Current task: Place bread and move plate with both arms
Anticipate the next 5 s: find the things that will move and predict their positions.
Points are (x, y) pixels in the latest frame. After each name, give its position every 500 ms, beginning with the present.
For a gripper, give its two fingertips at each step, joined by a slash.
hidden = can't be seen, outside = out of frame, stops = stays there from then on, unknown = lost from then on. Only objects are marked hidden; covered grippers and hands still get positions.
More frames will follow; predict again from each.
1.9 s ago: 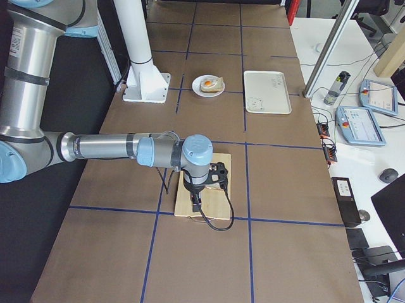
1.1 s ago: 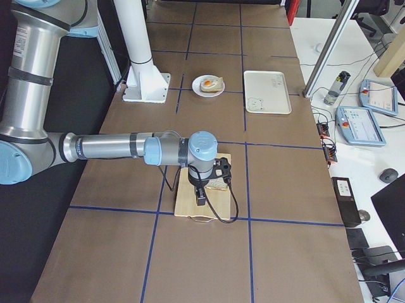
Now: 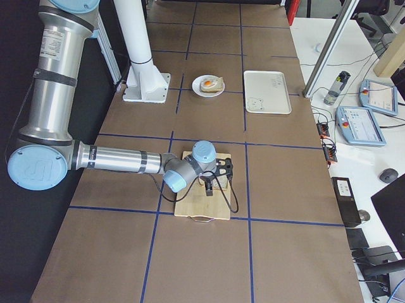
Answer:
plain bread slice: (214, 181) (214, 181) (214, 179) (214, 178) (214, 177) (216, 168) (224, 139) (232, 109) (231, 88) (222, 76) (216, 78)
robot's right gripper: (209, 175)/(211, 192) (210, 174)/(211, 190) (209, 177)/(210, 191) (209, 178)/(209, 190) (210, 183)/(210, 183) (210, 178)/(210, 178) (217, 154)/(217, 155) (231, 114)/(231, 114) (229, 84)/(229, 84) (219, 75)/(219, 76) (212, 81)/(212, 81)

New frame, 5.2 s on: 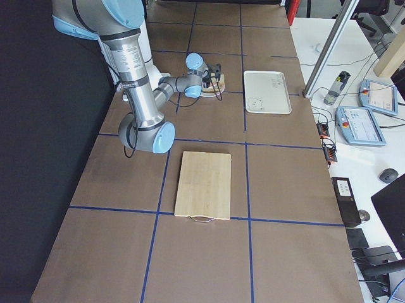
robot's left gripper: outside outside outside outside outside/(216, 1) outside outside (232, 1)/(228, 3) (227, 12)/(225, 12) (223, 25)/(222, 25) (217, 40)/(216, 38)
robot's right gripper: (211, 82)/(211, 83) (209, 85)/(209, 85) (208, 86)/(208, 86) (212, 84)/(211, 93) (227, 90)/(226, 103) (233, 117)/(236, 131) (220, 157)/(228, 174) (198, 185)/(205, 205) (194, 186)/(200, 207) stops

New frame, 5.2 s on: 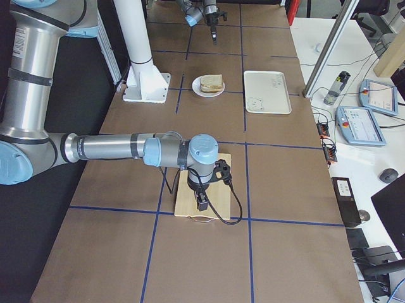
plain bread slice: (211, 81) (211, 81) (211, 81) (211, 81) (212, 81) (212, 81) (212, 82) (215, 82) (237, 81) (259, 80) (269, 80)
round white plate: (208, 86) (208, 86) (208, 86) (208, 86) (208, 86) (209, 87) (209, 87) (211, 87) (233, 86) (255, 85) (266, 85)
bread slice with fried egg: (211, 85) (211, 85) (211, 85) (211, 85) (212, 86) (212, 86) (212, 87) (215, 87) (237, 86) (259, 85) (269, 85)
robot's left gripper: (215, 45)/(215, 42) (207, 65)/(207, 61) (204, 75)/(205, 71) (205, 77)/(205, 75) (205, 78)/(206, 76) (205, 80)/(206, 78) (206, 80)/(206, 80) (208, 78)/(208, 78) (222, 71)/(222, 70) (247, 74)/(248, 74) (259, 79)/(260, 79)

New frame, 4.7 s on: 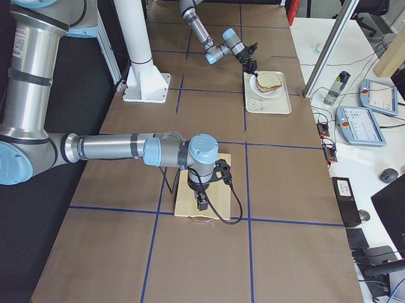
robot's left gripper: (256, 78)/(256, 77) (259, 80)/(260, 80) (255, 78)/(261, 75) (245, 56)/(251, 53) (229, 29)/(230, 33) (224, 7)/(220, 14) outside/(215, 1) outside/(214, 3) stops

